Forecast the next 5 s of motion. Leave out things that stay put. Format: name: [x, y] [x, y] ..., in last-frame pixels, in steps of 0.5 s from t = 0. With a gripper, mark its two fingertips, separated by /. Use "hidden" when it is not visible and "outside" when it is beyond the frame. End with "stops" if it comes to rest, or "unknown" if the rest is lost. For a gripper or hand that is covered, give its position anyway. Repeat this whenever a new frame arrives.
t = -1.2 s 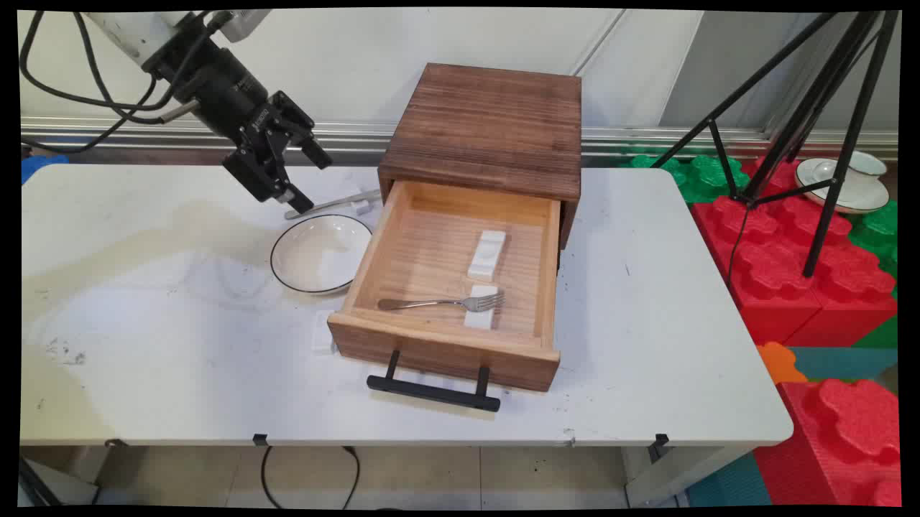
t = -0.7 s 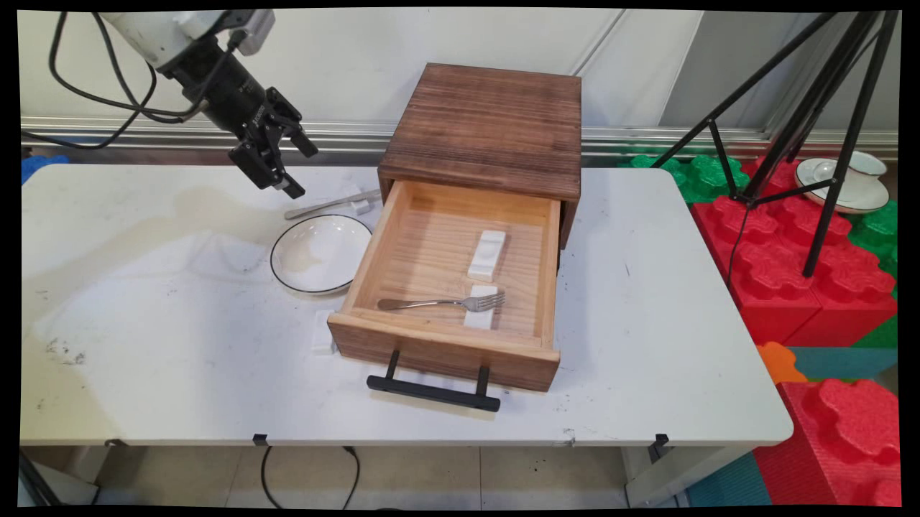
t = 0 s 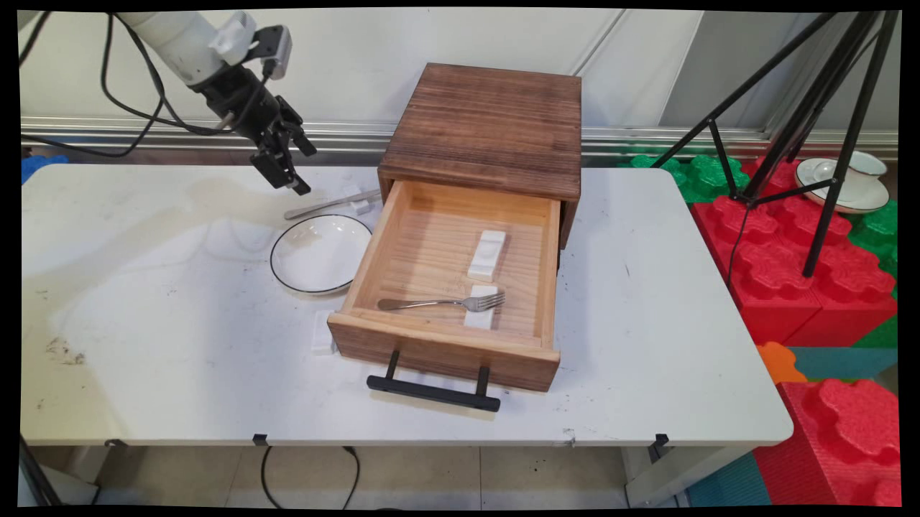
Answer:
silver table knife: [333, 204] [333, 204] [333, 204] [333, 204] [333, 204] [335, 203] [336, 202] [329, 196] [313, 187] [303, 179] [301, 171]
black robot gripper: [305, 192]/[312, 154] [310, 197]/[314, 160] [315, 203]/[319, 167] [320, 208]/[323, 174] [325, 214]/[328, 181] [330, 211]/[332, 191] [335, 207]/[335, 199] [327, 201]/[328, 194] [310, 194]/[311, 186] [298, 186]/[300, 177] [296, 179]/[298, 169]

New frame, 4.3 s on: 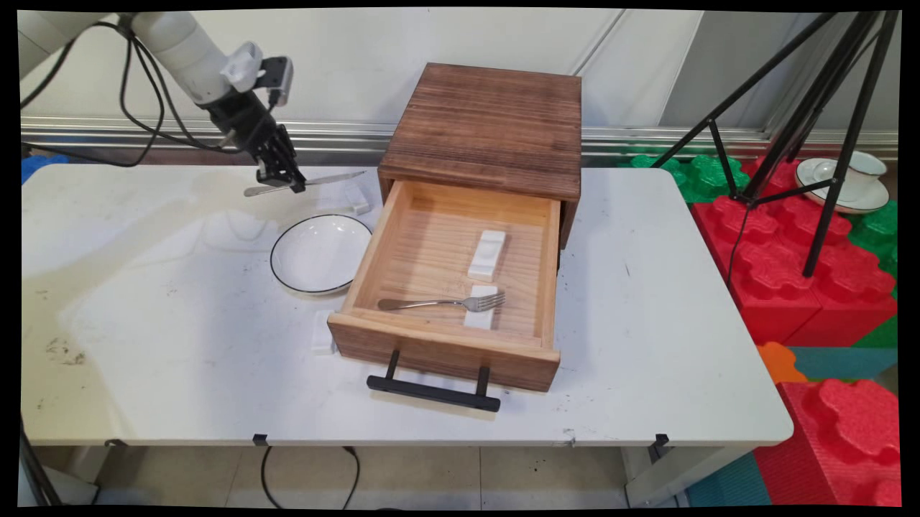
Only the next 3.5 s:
silver table knife: [303, 182] [302, 174] [301, 166] [336, 174] [376, 185] [416, 197] [451, 216] [468, 231]
black robot gripper: [299, 190]/[300, 181] [297, 182]/[299, 173] [295, 175]/[298, 165] [328, 184]/[331, 174] [367, 195]/[369, 185] [405, 207]/[408, 197] [441, 226]/[444, 216] [460, 239]/[462, 230]

